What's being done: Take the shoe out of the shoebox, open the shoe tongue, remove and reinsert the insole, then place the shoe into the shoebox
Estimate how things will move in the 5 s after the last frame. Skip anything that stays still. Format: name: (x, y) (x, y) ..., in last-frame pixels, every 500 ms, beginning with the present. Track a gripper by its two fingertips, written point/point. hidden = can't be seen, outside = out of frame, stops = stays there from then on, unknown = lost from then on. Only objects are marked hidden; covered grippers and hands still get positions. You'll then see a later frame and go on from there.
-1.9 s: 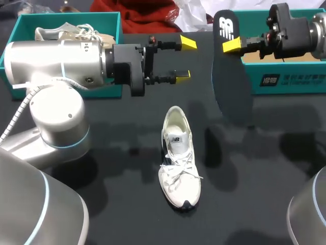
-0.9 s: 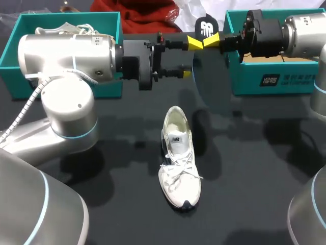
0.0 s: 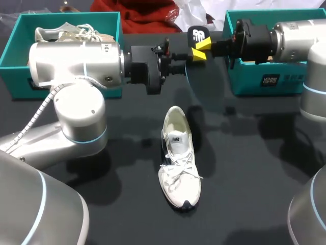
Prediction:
black and blue insole: (204, 72) (204, 68) (190, 70) (179, 68) (169, 64) (166, 58) (168, 56) (167, 56) (167, 67) (172, 76) (175, 82)
robot's left gripper: (205, 59)/(203, 66) (204, 62)/(204, 64) (190, 65)/(189, 67) (167, 75)/(167, 77) (163, 70)/(163, 72) (167, 65)/(167, 66) (170, 61)/(170, 62) (168, 56)/(169, 56) (168, 65)/(169, 64) (172, 73)/(172, 71) (174, 75)/(174, 74)
robot's right gripper: (195, 48)/(195, 50) (195, 47)/(195, 50) (209, 43)/(206, 64) (216, 44)/(212, 68) (216, 44)/(212, 68) (216, 44)/(212, 68) (216, 44)/(212, 68) (216, 44)/(212, 68) (216, 44)/(212, 68) (216, 44)/(212, 68) (212, 39)/(216, 63)

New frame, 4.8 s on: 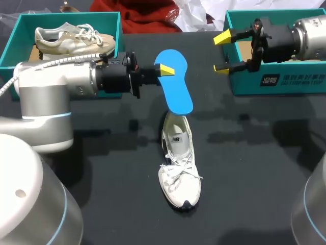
robot's right gripper: (213, 43)/(214, 67) (209, 30)/(219, 54) (194, 21)/(216, 43) (182, 22)/(213, 36) (165, 25)/(200, 32) (154, 30)/(192, 33) (149, 30)/(187, 31) (155, 26)/(191, 32) (175, 30)/(207, 42) (189, 37)/(217, 55) (198, 46)/(218, 68)

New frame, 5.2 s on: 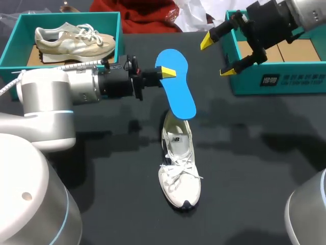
black and blue insole: (176, 84) (176, 84) (175, 83) (170, 76) (165, 67) (162, 63) (158, 59) (156, 58) (159, 69) (162, 79) (162, 83)
robot's left gripper: (175, 76)/(175, 74) (175, 76)/(175, 74) (176, 75)/(176, 74) (170, 70)/(170, 69) (166, 63)/(166, 62) (161, 62)/(161, 62) (161, 63)/(161, 64) (158, 67)/(158, 69) (160, 73)/(160, 75) (162, 77)/(162, 79) (159, 80)/(159, 82)
robot's right gripper: (201, 50)/(218, 72) (208, 56)/(216, 81) (209, 60)/(212, 86) stops

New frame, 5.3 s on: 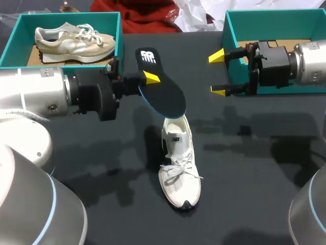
black and blue insole: (161, 85) (160, 85) (164, 80) (171, 77) (176, 74) (178, 73) (179, 74) (180, 75) (183, 75) (187, 72) (189, 71)
robot's left gripper: (158, 82)/(158, 83) (158, 81)/(157, 83) (163, 77)/(163, 78) (171, 73)/(171, 74) (175, 71)/(175, 72) (177, 70)/(176, 71) (177, 72)/(177, 73) (169, 69)/(166, 82) (158, 65)/(149, 92) (149, 73)/(139, 102) (139, 79)/(132, 110)
robot's right gripper: (208, 62)/(210, 88) (201, 66)/(203, 89) (189, 67)/(192, 87) (183, 76)/(185, 85) (178, 79)/(180, 87) (175, 81)/(177, 88) (175, 84)/(176, 85) (177, 83)/(177, 84) (179, 84)/(179, 85) (185, 82)/(185, 83) (186, 80)/(186, 81)

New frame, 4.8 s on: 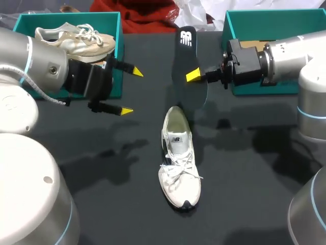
black and blue insole: (189, 71) (187, 73) (185, 79) (185, 81) (183, 81) (180, 81) (177, 82) (177, 83) (176, 84) (178, 86) (179, 91)
robot's left gripper: (140, 78)/(131, 109) (140, 85)/(135, 113) (147, 107)/(146, 130) (152, 110)/(153, 134) (149, 115)/(147, 139) (149, 118)/(147, 142) (149, 120)/(148, 144) (151, 121)/(149, 145) (153, 123)/(151, 147) (156, 122)/(154, 145) (157, 121)/(155, 145)
robot's right gripper: (186, 79)/(186, 80) (184, 80)/(185, 81) (184, 92)/(184, 92) (183, 94)/(183, 94) (180, 97)/(180, 97) (178, 97)/(178, 97) (172, 99)/(172, 99) (171, 100)/(171, 100) (173, 102)/(173, 102) (174, 103)/(174, 102) (176, 106)/(176, 105)

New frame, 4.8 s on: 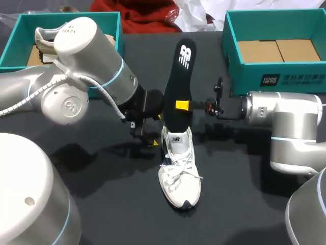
black and blue insole: (180, 89) (179, 94) (178, 100) (177, 106) (177, 113) (177, 115) (177, 113) (177, 111) (177, 111) (177, 115) (176, 120)
robot's right gripper: (175, 105)/(175, 105) (175, 107)/(176, 107) (174, 114)/(174, 114) (173, 122)/(174, 122) (174, 131)/(174, 131) (173, 131)/(173, 131) (172, 130)/(172, 130) (170, 127)/(170, 126) (169, 119)/(169, 118) (170, 117)/(170, 117) (170, 129)/(170, 129)

